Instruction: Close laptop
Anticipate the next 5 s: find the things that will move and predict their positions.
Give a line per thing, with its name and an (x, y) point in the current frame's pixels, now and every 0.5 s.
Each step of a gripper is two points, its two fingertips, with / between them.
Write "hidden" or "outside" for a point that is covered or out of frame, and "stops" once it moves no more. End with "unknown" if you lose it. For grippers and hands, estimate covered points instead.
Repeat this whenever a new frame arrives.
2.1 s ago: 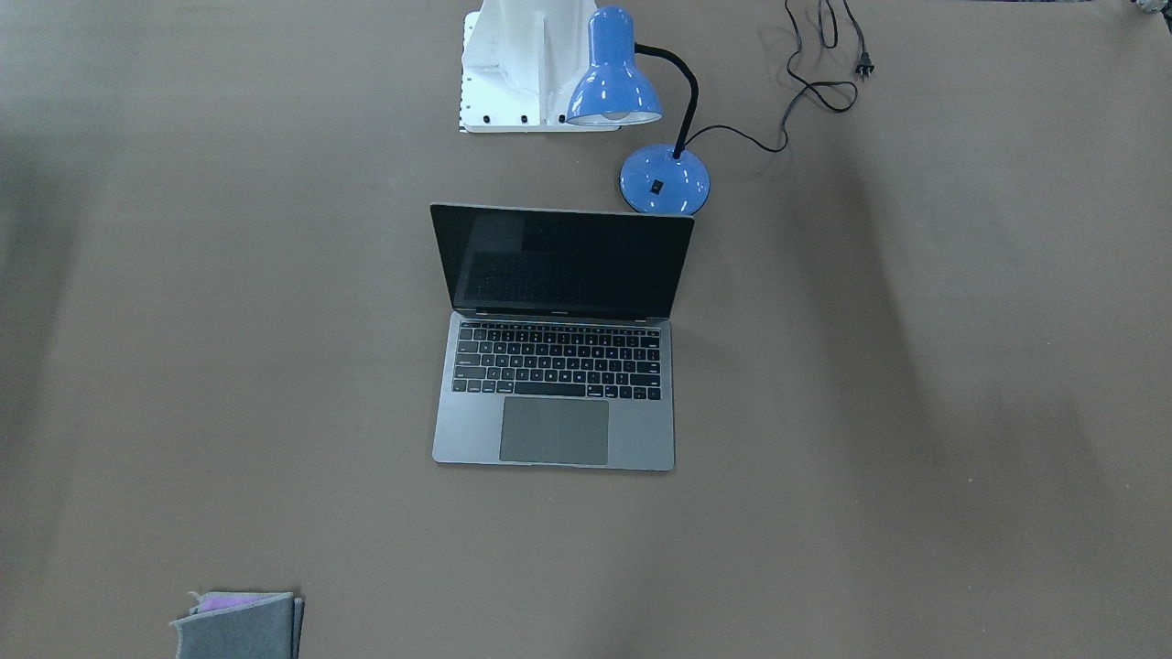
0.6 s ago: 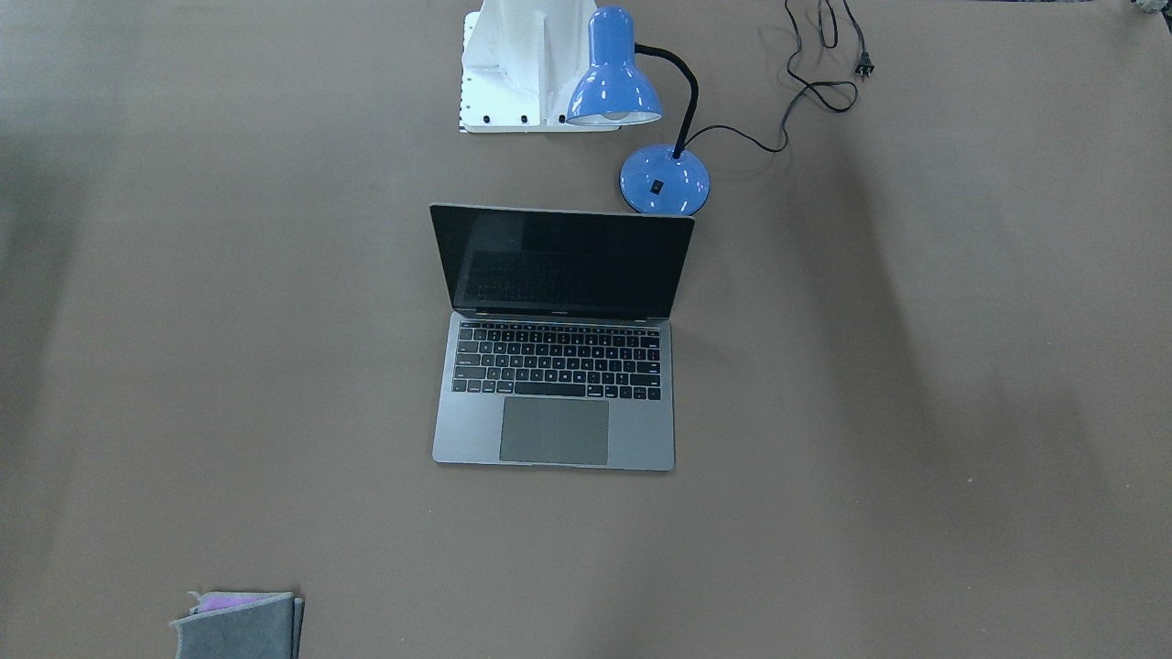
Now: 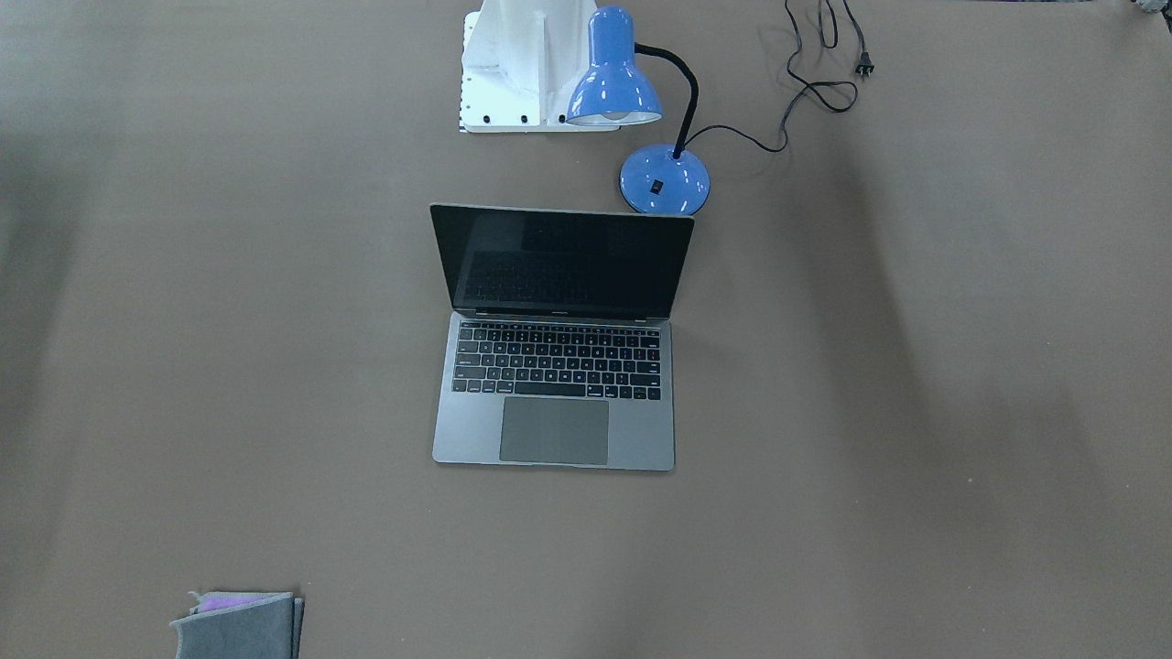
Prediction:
robot's left gripper: outside outside outside (1148, 233)/(1094, 220) (958, 226)/(933, 221) (795, 208)/(795, 208) (716, 187)/(716, 187) (663, 198)/(663, 198) (649, 214)/(649, 214) (648, 232)/(648, 232) (654, 258)/(654, 258)
robot's right gripper: outside outside outside outside (254, 193)/(200, 206) (393, 154)/(392, 154) (432, 152)/(432, 152) (429, 174)/(429, 174) (441, 187)/(441, 187) (459, 208)/(459, 208) (461, 237)/(461, 237)

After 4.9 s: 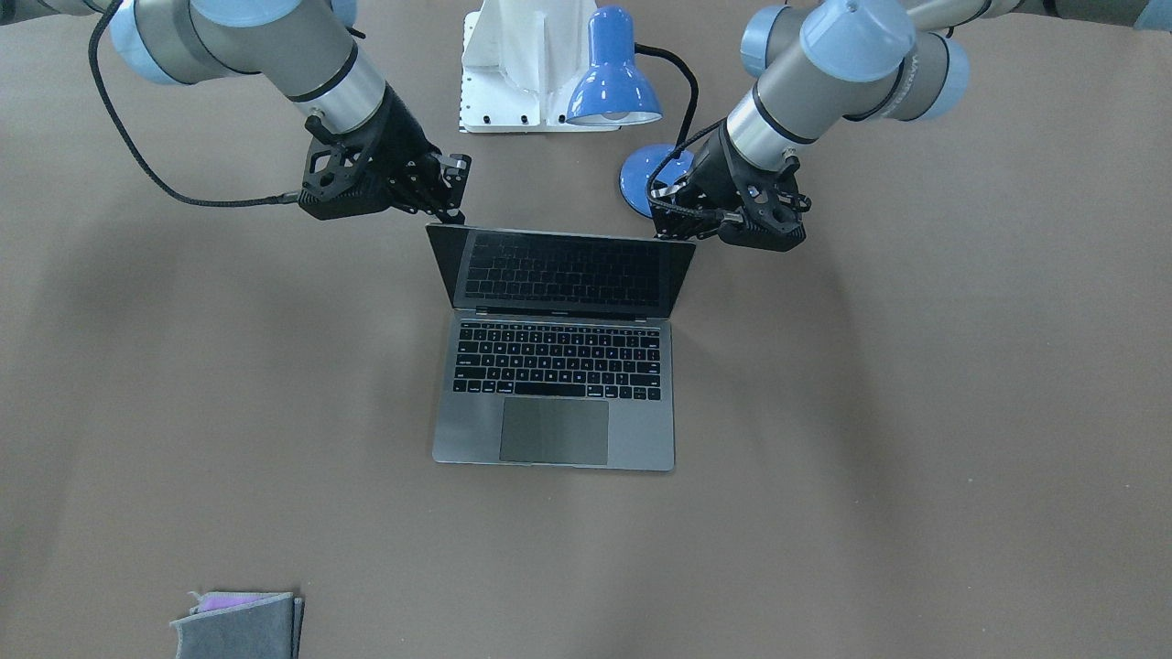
silver laptop: (559, 348) (557, 362) (556, 376) (555, 388) stops
robot's left gripper: (654, 255)/(654, 255) (647, 289)/(647, 289) (645, 340)/(645, 340) (651, 413)/(651, 413) (648, 442)/(648, 442) (650, 453)/(650, 453) (656, 454)/(650, 454) (854, 412)/(784, 407) (1163, 316)/(1076, 303) outside outside
robot's right gripper: (462, 231)/(462, 231) (460, 286)/(460, 286) (472, 342)/(472, 342) (483, 405)/(483, 405) (487, 448)/(487, 448) (487, 448)/(487, 448) (484, 449)/(483, 448) (340, 459)/(302, 454) (55, 389)/outside outside outside

